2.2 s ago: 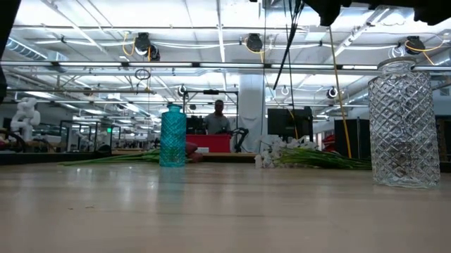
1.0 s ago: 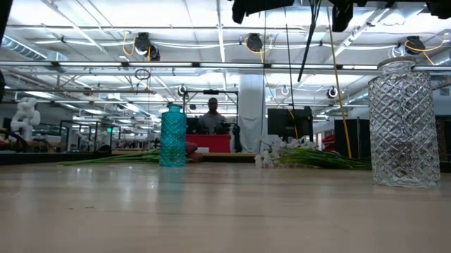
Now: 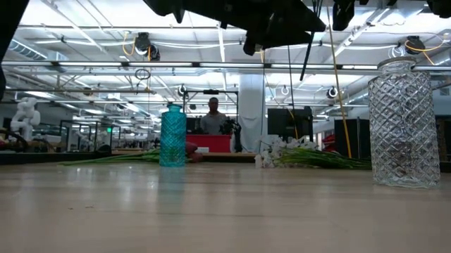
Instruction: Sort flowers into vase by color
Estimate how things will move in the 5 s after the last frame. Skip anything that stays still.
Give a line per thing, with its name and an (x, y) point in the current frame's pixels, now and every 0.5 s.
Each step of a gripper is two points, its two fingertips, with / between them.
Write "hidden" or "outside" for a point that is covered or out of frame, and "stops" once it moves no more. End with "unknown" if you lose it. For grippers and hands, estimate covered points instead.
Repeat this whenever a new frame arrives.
white flower bunch: (317, 13) (319, 14) (319, 15) (319, 19) (319, 24) (320, 20) (321, 18) (330, 14) (355, 17) (388, 13) (384, 20)
robot's left gripper: (311, 38)/(323, 28) (316, 36)/(318, 34) (316, 48)/(324, 42) (314, 59)/(315, 58) (309, 73)/(310, 72) (314, 59)/(315, 59) (316, 55)/(318, 54) (318, 55)/(328, 42) (286, 49)/(297, 37) (269, 71)/(278, 65) (270, 73)/(279, 66)
robot's right gripper: outside outside outside outside outside/(305, 14) outside outside outside outside outside outside

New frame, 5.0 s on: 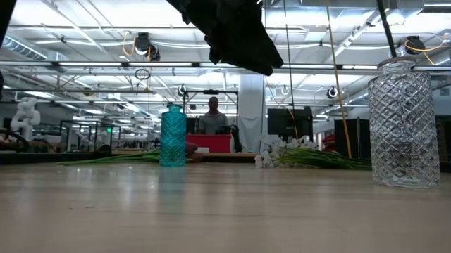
white flower bunch: (384, 20) (374, 22) (369, 25) (373, 30) (374, 32) (375, 34) (376, 35) (377, 36) (379, 37) stops
robot's left gripper: (270, 73)/(279, 66) (271, 72)/(280, 65) (271, 72)/(280, 65) (270, 73)/(279, 66) (271, 72)/(280, 66) (271, 72)/(280, 66) (271, 73)/(280, 66) (268, 75)/(277, 69) (270, 71)/(279, 63) (273, 67)/(283, 57) (273, 67)/(283, 57)
robot's right gripper: outside outside outside outside outside outside/(340, 3) outside/(348, 18) outside/(385, 11) (394, 45)/(390, 51) (380, 105)/(382, 105) (347, 104)/(356, 106)

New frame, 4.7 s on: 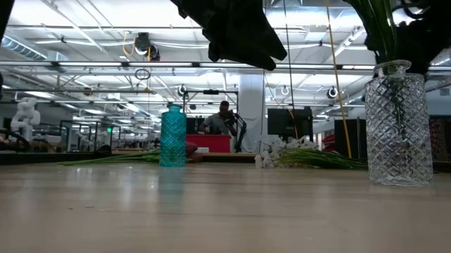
white flower bunch: (310, 153) (310, 153) (310, 153) (310, 153) (309, 153) (303, 147) (311, 96) (318, 45) (338, 11) hidden hidden
robot's left gripper: (273, 67)/(283, 57) (273, 67)/(282, 57) (273, 66)/(282, 56) (273, 66)/(282, 56) (272, 67)/(282, 57) (272, 67)/(281, 57) (272, 67)/(282, 57) (271, 67)/(281, 57) (245, 51)/(253, 41) outside outside
robot's right gripper: (364, 102)/(370, 105) (338, 111)/(348, 112) (329, 146)/(336, 146) (330, 158)/(335, 157) (332, 159)/(332, 159) (327, 148)/(327, 148) (320, 117)/(320, 117) (321, 71)/(321, 71) (336, 4)/(336, 4) outside outside

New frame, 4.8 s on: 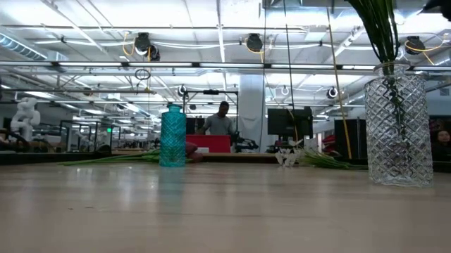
white flower bunch: hidden (299, 6) (296, 7) (293, 8) (291, 8) (285, 10) (279, 12) stops
robot's left gripper: outside outside outside (291, 9)/outside (298, 2)/outside (296, 14)/(296, 13) (281, 21)/(281, 21) (278, 23)/(279, 22) (277, 27)/(278, 26) (276, 31)/(277, 30) (275, 33)/(276, 32)

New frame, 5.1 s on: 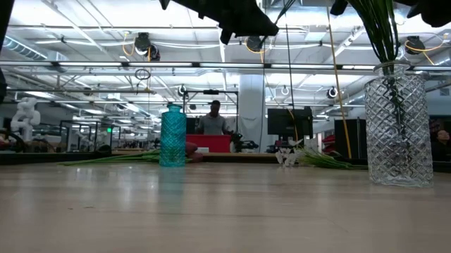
white flower bunch: (281, 14) (294, 14) (333, 12) (375, 11) (405, 14) (425, 9) hidden hidden (408, 25) (407, 25) (404, 27)
robot's left gripper: (275, 33)/(276, 32) (257, 30)/(266, 16) (236, 38)/(246, 27) (246, 30)/(257, 9) (283, 55)/(301, 33) (306, 88)/(329, 73) (321, 95)/(348, 82) (327, 90)/(354, 74) (343, 66)/(372, 48) (348, 89)/(379, 76) (354, 103)/(386, 93)

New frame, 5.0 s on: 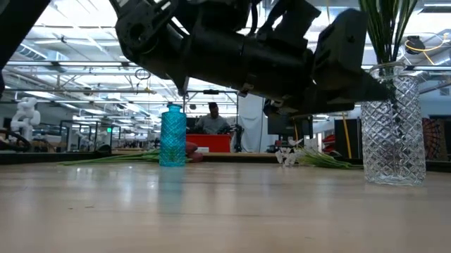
white flower bunch: (381, 38) (380, 38) (378, 38) (377, 38) (378, 38) (381, 38) (385, 38) (385, 38) (390, 39) stops
white flower bunch: (404, 27) (402, 28) (401, 30) (400, 32) (400, 33) (402, 36) (402, 38) (402, 39) (400, 42) stops
robot's left gripper: (354, 103)/(386, 93) (354, 103)/(385, 94) (354, 105)/(384, 97) (353, 109)/(383, 102) (359, 107)/(389, 100) (359, 107)/(390, 99) (359, 107)/(390, 99) (361, 102)/(393, 93) (347, 73)/(376, 62) (299, 48)/(318, 42) (282, 49)/(299, 45)
robot's right gripper: outside outside outside outside outside outside outside/(394, 1) outside/(404, 5) outside/(409, 14) (384, 25)/(384, 44) outside/(376, 15)

